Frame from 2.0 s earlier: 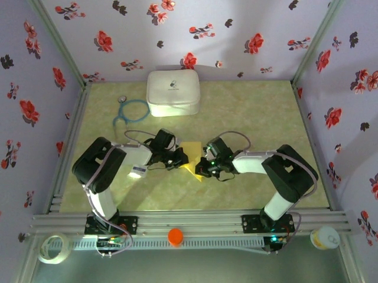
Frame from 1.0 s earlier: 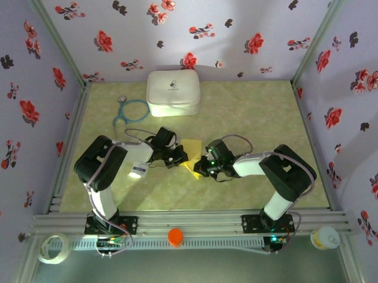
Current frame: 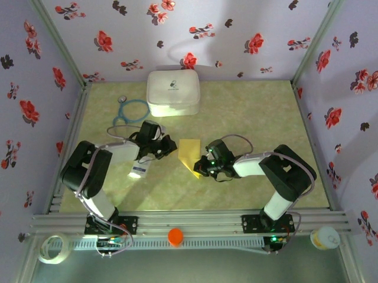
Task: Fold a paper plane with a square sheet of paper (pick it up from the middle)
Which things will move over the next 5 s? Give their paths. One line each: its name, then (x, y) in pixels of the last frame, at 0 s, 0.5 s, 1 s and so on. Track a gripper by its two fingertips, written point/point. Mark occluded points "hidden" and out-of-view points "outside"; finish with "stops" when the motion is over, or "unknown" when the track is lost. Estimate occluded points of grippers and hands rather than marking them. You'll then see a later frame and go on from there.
robot's left gripper: (177, 149)/(177, 149) (186, 158)/(186, 158) (186, 159)/(186, 159) (187, 158)/(187, 158) (187, 159)/(187, 159) (185, 159)/(187, 158) (178, 155)/(180, 154) stops
robot's right gripper: (194, 170)/(195, 170) (194, 170)/(195, 170) (189, 169)/(189, 169) (195, 176)/(195, 176) (203, 167)/(207, 169) (203, 162)/(208, 164) (198, 162)/(202, 164) (201, 156)/(205, 158) (197, 163)/(201, 164) (197, 163)/(200, 164) (198, 163)/(198, 163)

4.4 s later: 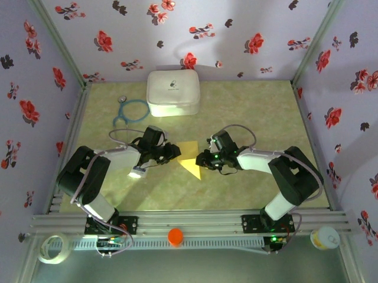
robot's left gripper: (177, 156)/(180, 154) (177, 156)/(181, 154) (176, 156)/(181, 153) (176, 155)/(182, 151) (179, 154)/(185, 150) (184, 147)/(185, 147) (182, 148)/(182, 148) (185, 148)/(187, 146) stops
robot's right gripper: (197, 163)/(200, 164) (197, 163)/(199, 163) (199, 161)/(199, 161) (199, 160)/(199, 160) (200, 161)/(201, 161) (200, 161)/(202, 162) (207, 154)/(212, 155) (204, 166)/(210, 162) (198, 171)/(204, 165) (196, 168)/(202, 163) (197, 167)/(200, 164)

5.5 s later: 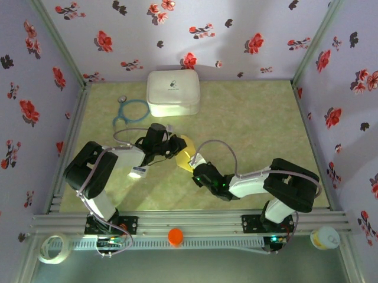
robot's left gripper: (186, 146)/(187, 145) (181, 145)/(185, 141) (176, 145)/(180, 141) (176, 145)/(177, 145) (177, 146)/(177, 146) (182, 147)/(182, 147) (182, 149)/(182, 149) stops
robot's right gripper: (197, 167)/(198, 166) (196, 167)/(196, 167) (194, 167)/(195, 166) (188, 166)/(189, 165) stops

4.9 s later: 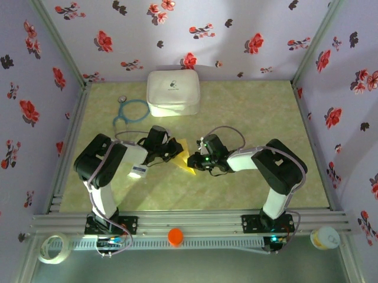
robot's right gripper: (187, 165)/(189, 165) (187, 164)/(189, 165) (187, 164)/(189, 165) (188, 165)/(190, 166) (190, 167)/(191, 167) (190, 167)/(191, 167) (190, 167)/(191, 167) (191, 168)/(193, 169) (192, 170)/(194, 171) (194, 174)/(195, 174) (196, 176)/(196, 176)

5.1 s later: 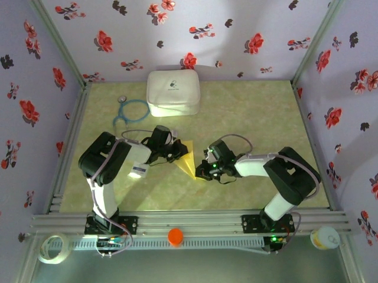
robot's left gripper: (189, 152)/(189, 152) (189, 152)/(189, 152) (188, 152)/(188, 152) (188, 152)/(188, 152) (189, 153)/(189, 153) (189, 153)/(189, 153) (187, 153)/(187, 153) (187, 153)/(187, 153) (185, 154)/(185, 154) (187, 158)/(187, 158) (182, 156)/(182, 156)
robot's right gripper: (195, 176)/(196, 176) (195, 177)/(198, 178) (192, 164)/(192, 165) (188, 169)/(188, 169) (189, 174)/(189, 174) (192, 181)/(193, 181) (194, 165)/(194, 165) (187, 161)/(188, 161) (189, 164)/(189, 164) stops

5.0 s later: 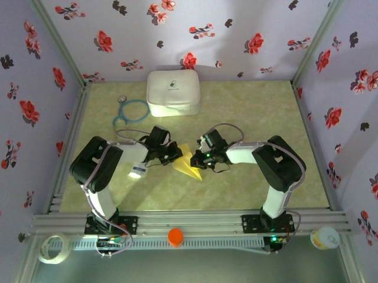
robot's left gripper: (182, 156)/(182, 156) (173, 148)/(173, 148) (171, 141)/(171, 141) (185, 155)/(185, 155) (178, 150)/(178, 150) (172, 145)/(172, 145) (178, 141)/(178, 141) (181, 154)/(181, 154) stops
robot's right gripper: (191, 166)/(192, 166) (191, 166)/(192, 166) (192, 166)/(192, 166) (192, 166)/(192, 166) (192, 166)/(192, 166) (192, 166)/(192, 166) (192, 166)/(192, 166) (192, 167)/(192, 167) (183, 159)/(184, 159) (186, 166)/(187, 166) (194, 174)/(194, 174)

